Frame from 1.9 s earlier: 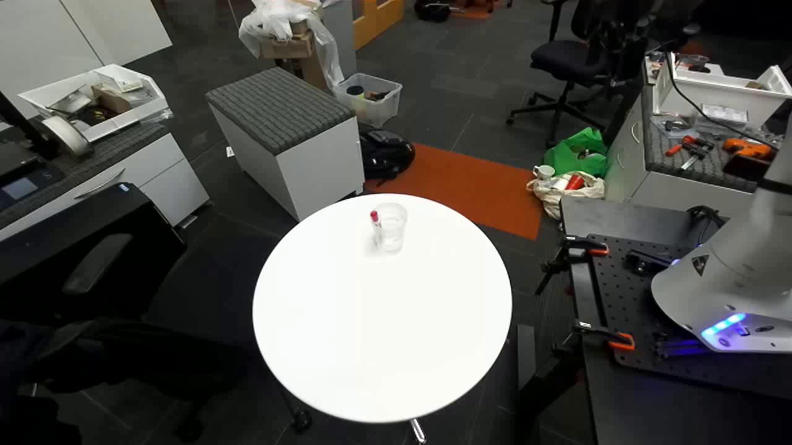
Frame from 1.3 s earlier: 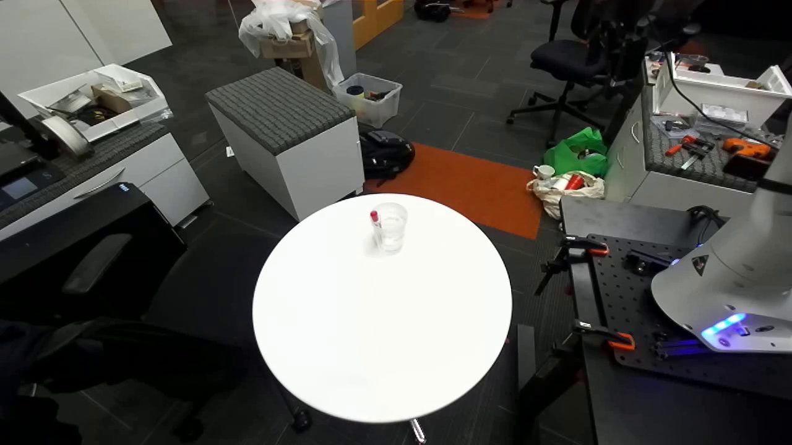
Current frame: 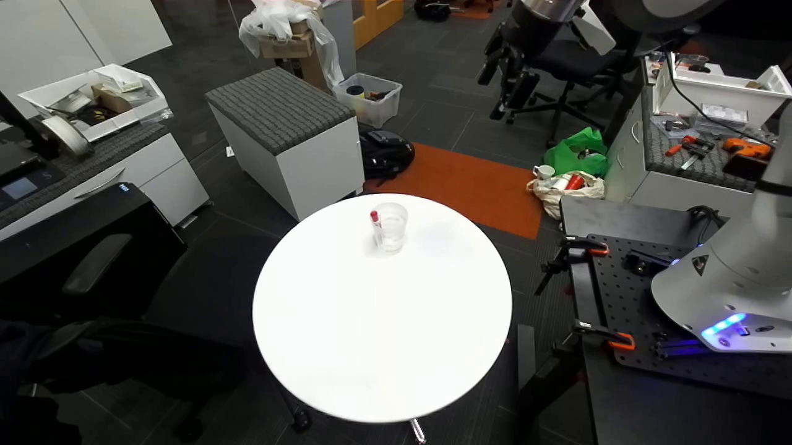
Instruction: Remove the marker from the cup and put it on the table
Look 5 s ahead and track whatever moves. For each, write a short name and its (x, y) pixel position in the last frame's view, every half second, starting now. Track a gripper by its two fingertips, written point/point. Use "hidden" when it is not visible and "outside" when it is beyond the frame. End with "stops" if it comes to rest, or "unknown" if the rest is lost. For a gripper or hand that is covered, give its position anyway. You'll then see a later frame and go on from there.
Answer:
gripper: (481, 84)/(494, 116) (461, 108)/(478, 138) (443, 122)/(459, 153) (441, 124)/(456, 154) (420, 129)/(430, 160) (410, 144)/(418, 174) (397, 158)/(403, 187) (391, 174)/(395, 201) (389, 183)/(393, 205) (389, 191)/(394, 213) (390, 197)/(394, 216)

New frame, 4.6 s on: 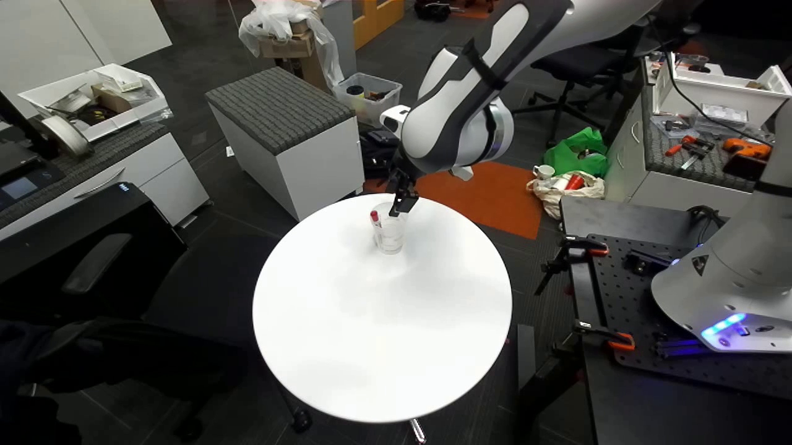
red marker: (377, 229) (377, 229) (377, 229) (377, 229) (377, 229) (377, 229) (376, 230) (378, 226) (386, 220) (399, 211) (388, 204)
gripper: (390, 192)/(394, 214) (390, 198)/(393, 216) (388, 202)/(391, 218) (386, 205)/(389, 220) (382, 206)/(385, 220) (376, 210)/(379, 224) (374, 216)/(375, 222) (376, 214)/(377, 220) (384, 206)/(385, 212) (397, 197)/(399, 203) (396, 178)/(398, 185)

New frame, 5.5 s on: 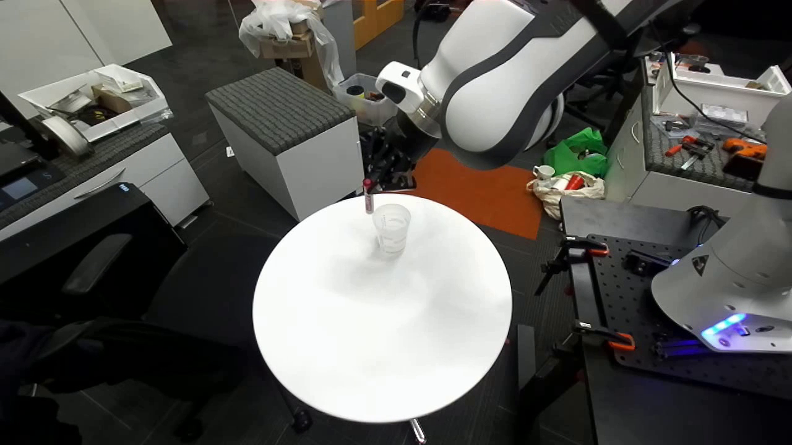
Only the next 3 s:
red marker: (369, 198) (363, 203) (352, 214) (338, 228) (340, 250) (343, 268) (342, 290)
gripper: (368, 182)/(372, 190) (360, 194)/(364, 202) (349, 202)/(354, 209) (333, 218)/(339, 224) (336, 246)/(343, 251) (340, 254)/(347, 259) (332, 244)/(356, 261)

